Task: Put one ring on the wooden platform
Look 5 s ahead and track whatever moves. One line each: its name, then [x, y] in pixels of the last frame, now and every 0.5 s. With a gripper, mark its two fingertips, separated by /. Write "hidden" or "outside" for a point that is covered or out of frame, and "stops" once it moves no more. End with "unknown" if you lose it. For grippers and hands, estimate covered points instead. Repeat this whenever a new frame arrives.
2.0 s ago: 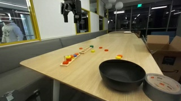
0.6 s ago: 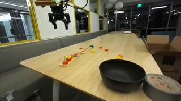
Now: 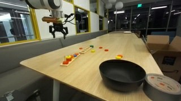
orange ring: [81, 49] [81, 49] [81, 49] [81, 49] [81, 49] [81, 49] [81, 49] [81, 49] [83, 47] [86, 44] [86, 39]
gripper: [65, 39]/[55, 38] [71, 49]/[62, 48] [76, 49]/[68, 49] [79, 47]/[72, 47] [83, 47]/[76, 48] [85, 48]/[77, 49] [85, 48]/[79, 49] [84, 48]/[80, 49] [85, 49]/[82, 49] [88, 44]/[85, 44] [88, 39]/[85, 39]

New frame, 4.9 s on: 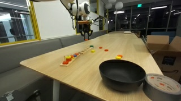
orange ring: [87, 40] [84, 37] [81, 38] [78, 43] [72, 50] [67, 51] [68, 51] [70, 52] [72, 53] stops
gripper: [89, 40]/[85, 40] [87, 38]/[83, 38] [84, 38]/[80, 38] [81, 43]/[77, 43] [75, 51]/[70, 50] [70, 51]/[66, 51] [71, 51]/[67, 51] [74, 54]/[69, 53] [76, 54]/[72, 54] [77, 54]/[73, 53] [78, 54]/[74, 53]

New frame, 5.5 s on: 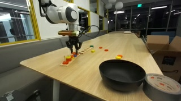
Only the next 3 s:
gripper: [77, 54]/[72, 53] [76, 54]/[72, 53] [76, 56]/[72, 55] [78, 54]/[70, 53] [78, 40]/[68, 40] [81, 22]/[68, 24] [91, 10]/[75, 12]

